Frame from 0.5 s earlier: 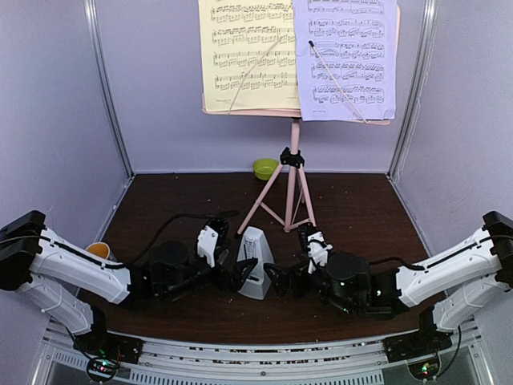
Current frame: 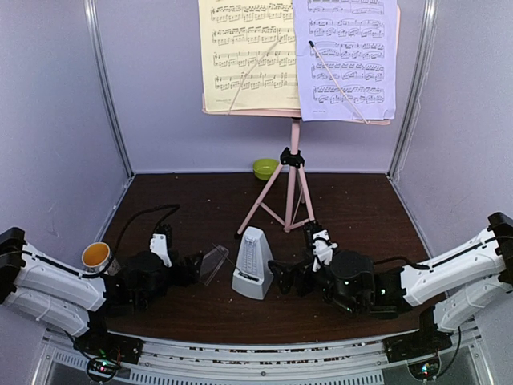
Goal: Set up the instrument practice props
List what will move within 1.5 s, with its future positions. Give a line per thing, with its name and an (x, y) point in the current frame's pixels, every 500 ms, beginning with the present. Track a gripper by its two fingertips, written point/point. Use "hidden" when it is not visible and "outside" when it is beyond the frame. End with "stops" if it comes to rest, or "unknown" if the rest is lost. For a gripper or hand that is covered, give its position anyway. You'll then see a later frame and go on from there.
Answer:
metronome pendulum rod: (229, 260) (263, 273) stops
robot's left gripper: (179, 252)/(202, 254) (155, 223)/(182, 218) (142, 206)/(167, 199) (138, 231)/(163, 223)
robot's right gripper: (270, 263)/(301, 251) (283, 248)/(312, 239) (343, 198)/(368, 201) (364, 227)/(386, 234)

